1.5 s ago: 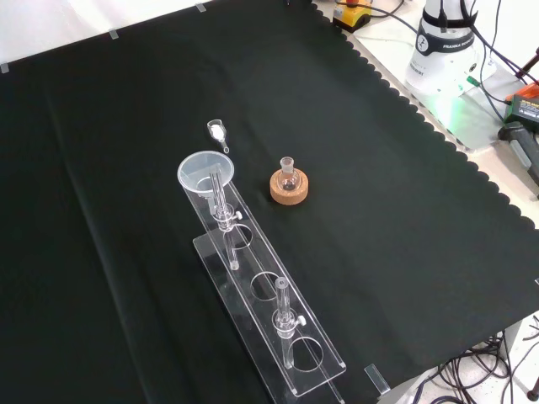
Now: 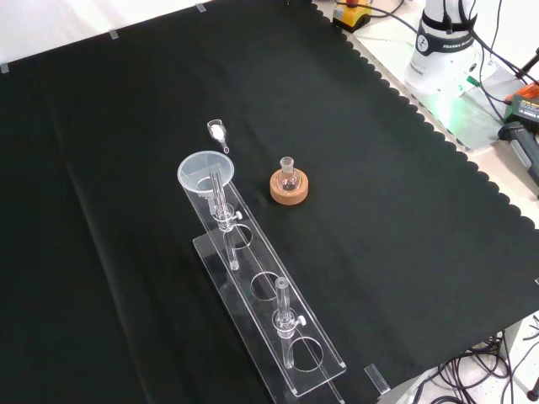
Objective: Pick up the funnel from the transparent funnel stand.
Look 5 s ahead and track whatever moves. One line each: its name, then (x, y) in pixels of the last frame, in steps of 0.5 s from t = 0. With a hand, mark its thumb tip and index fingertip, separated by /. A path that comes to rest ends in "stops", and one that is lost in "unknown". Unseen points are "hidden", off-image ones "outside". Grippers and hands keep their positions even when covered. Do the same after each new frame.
five-fingered robot hand: outside outside (243, 42)/(173, 29) (246, 63)/(167, 49) (250, 97)/(163, 85) (253, 130)/(162, 123) (256, 160)/(161, 157) (253, 173)/(160, 173) (251, 186)/(160, 188) (247, 190)/(167, 194) (246, 183)/(175, 187)

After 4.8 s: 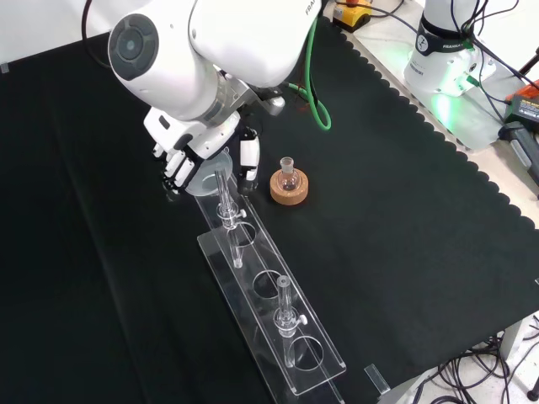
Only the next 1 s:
translucent plastic funnel: (207, 175) (215, 153) (219, 140)
five-fingered robot hand: (245, 191)/(173, 197) (247, 172)/(179, 172) (248, 161)/(183, 157)

